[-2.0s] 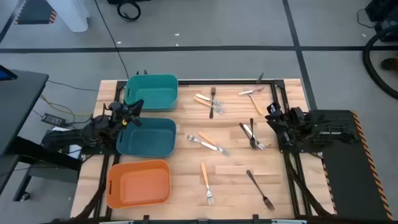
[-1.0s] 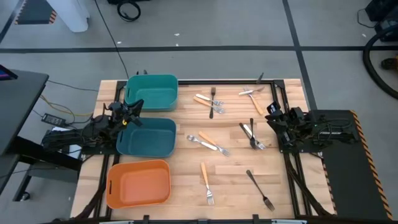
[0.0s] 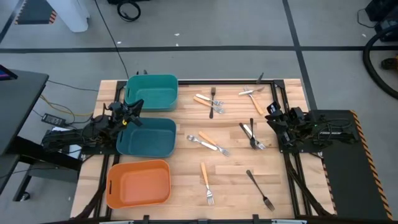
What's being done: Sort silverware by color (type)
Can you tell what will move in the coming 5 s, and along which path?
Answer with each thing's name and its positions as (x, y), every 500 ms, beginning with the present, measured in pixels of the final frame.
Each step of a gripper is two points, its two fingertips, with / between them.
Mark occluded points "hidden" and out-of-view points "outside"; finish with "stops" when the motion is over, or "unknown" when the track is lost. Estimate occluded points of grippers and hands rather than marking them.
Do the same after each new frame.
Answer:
robot's left gripper: (143, 100)/(144, 101) (143, 100)/(144, 101) (143, 100)/(144, 101) (143, 100)/(144, 101) (143, 100)/(144, 101) (143, 100)/(143, 100) (141, 98)/(141, 98) (140, 97)/(140, 98) (136, 92)/(136, 93) (149, 96)/(150, 98) (155, 97)/(156, 98)
robot's right gripper: (267, 121)/(265, 116) (267, 121)/(265, 116) (267, 121)/(265, 116) (267, 121)/(265, 116) (266, 114)/(264, 110) (268, 102)/(267, 99) (268, 92)/(267, 90) (250, 92)/(250, 90) (236, 103)/(239, 101) (245, 120)/(250, 119) (248, 126)/(253, 125)

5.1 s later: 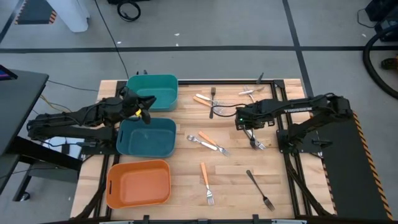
black metal fork: (252, 133) (252, 133) (252, 133) (253, 133) (253, 132) (246, 123) (224, 104) (208, 98) (190, 103) stops
robot's left gripper: (155, 96)/(157, 98) (155, 96)/(156, 98) (155, 96)/(156, 98) (155, 96)/(156, 98) (155, 96)/(156, 98) (157, 96)/(158, 97) (171, 99)/(173, 101) (182, 99)/(184, 101) (184, 96)/(185, 97) (183, 94)/(185, 95) (184, 94)/(184, 94)
robot's right gripper: (248, 127)/(253, 126) (250, 131)/(255, 131) (251, 128)/(256, 128) (253, 128)/(256, 128) (254, 128)/(254, 128) (243, 118)/(243, 118) (221, 97)/(222, 97) (205, 91)/(205, 91) (189, 99)/(189, 99) (187, 103)/(187, 102) (187, 103)/(187, 102)

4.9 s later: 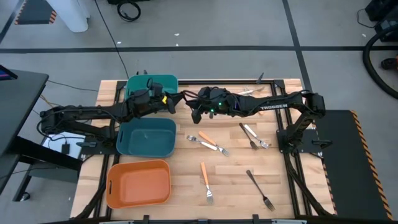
black metal fork: (188, 104) (188, 104) (178, 96) (153, 85) (148, 90) (149, 96) (151, 97) stops
robot's left gripper: (184, 93)/(184, 94) (184, 94)/(184, 94) (170, 82)/(170, 82) (152, 78)/(152, 79) (150, 84)/(150, 84) (151, 86)/(153, 87) (151, 86)/(153, 88) (158, 87)/(160, 90) (167, 82)/(169, 85) (172, 90)/(173, 93) (174, 98)/(176, 101)
robot's right gripper: (187, 103)/(187, 103) (186, 105)/(187, 103) (187, 102)/(190, 99) (189, 102)/(191, 99) (189, 99)/(192, 96) (190, 99)/(192, 96) (190, 99)/(192, 96) (189, 103)/(192, 99) (191, 110)/(193, 106) (196, 116)/(199, 112) (201, 128)/(203, 123)

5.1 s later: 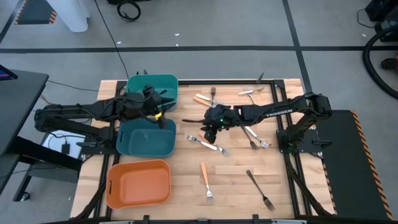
wooden-handled fork: (214, 144) (214, 144) (214, 144) (214, 144) (215, 144) (216, 143) (216, 141) (208, 114) (201, 93) (195, 94) (195, 100)
robot's left gripper: (174, 100)/(176, 103) (174, 101)/(176, 104) (174, 101)/(176, 104) (174, 102)/(176, 104) (174, 103)/(176, 106) (173, 104)/(175, 107) (173, 104)/(175, 107) (172, 96)/(174, 98) (180, 94)/(183, 96) (186, 89)/(188, 91) (185, 84)/(188, 85)
robot's right gripper: (201, 129)/(203, 125) (205, 135)/(206, 130) (211, 141)/(212, 136) (207, 143)/(208, 138) (206, 139)/(208, 134) (209, 140)/(210, 136) (205, 137)/(206, 135) (203, 104)/(205, 101) (192, 89)/(193, 86) (190, 91)/(192, 88) (188, 97)/(189, 94)

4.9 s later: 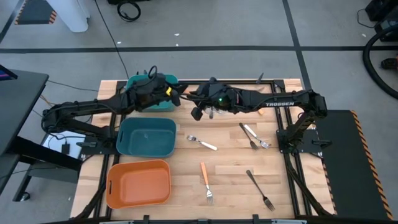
wooden-handled fork: (195, 100) (195, 100) (195, 100) (195, 100) (193, 101) (187, 101) (181, 102) (167, 115) (148, 129) (141, 131) (145, 134)
robot's left gripper: (185, 83)/(187, 85) (187, 86)/(189, 88) (187, 86)/(188, 87) (187, 86)/(188, 87) (187, 86)/(189, 87) (188, 86)/(189, 87) (178, 87)/(179, 88) (159, 102)/(160, 103) (149, 118)/(149, 120) (146, 119)/(147, 122) (150, 118)/(151, 122)
robot's right gripper: (188, 96)/(189, 93) (188, 95)/(190, 92) (188, 94)/(190, 92) (188, 94)/(190, 90) (187, 94)/(189, 90) (186, 94)/(190, 89) (191, 85)/(195, 79) (194, 80)/(199, 75) (196, 77)/(200, 72) (197, 74)/(201, 70) (199, 76)/(204, 72)

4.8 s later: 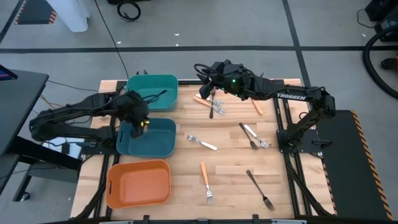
wooden-handled fork: (143, 130) (149, 139) (151, 142) stops
white-handled fork: (202, 142) (202, 142) (202, 142) (202, 142) (202, 142) (203, 142) (204, 139) hidden (186, 96) stops
robot's left gripper: (148, 119)/(149, 123) (157, 114)/(158, 118) (165, 107)/(166, 111) (168, 102)/(169, 105) (167, 100)/(169, 104) (167, 101)/(168, 104) (166, 101)/(168, 104) (167, 101)/(168, 104) (170, 93)/(172, 96) (172, 88)/(172, 91) (178, 94)/(178, 96)
robot's right gripper: (198, 74)/(202, 70) (201, 82)/(205, 78) (195, 117)/(197, 112) (192, 137)/(193, 132) (197, 141)/(198, 136) (198, 142)/(199, 137) (201, 141)/(201, 139) (200, 123)/(200, 123) (188, 93)/(188, 93) (184, 94)/(184, 94) (184, 94)/(184, 94)

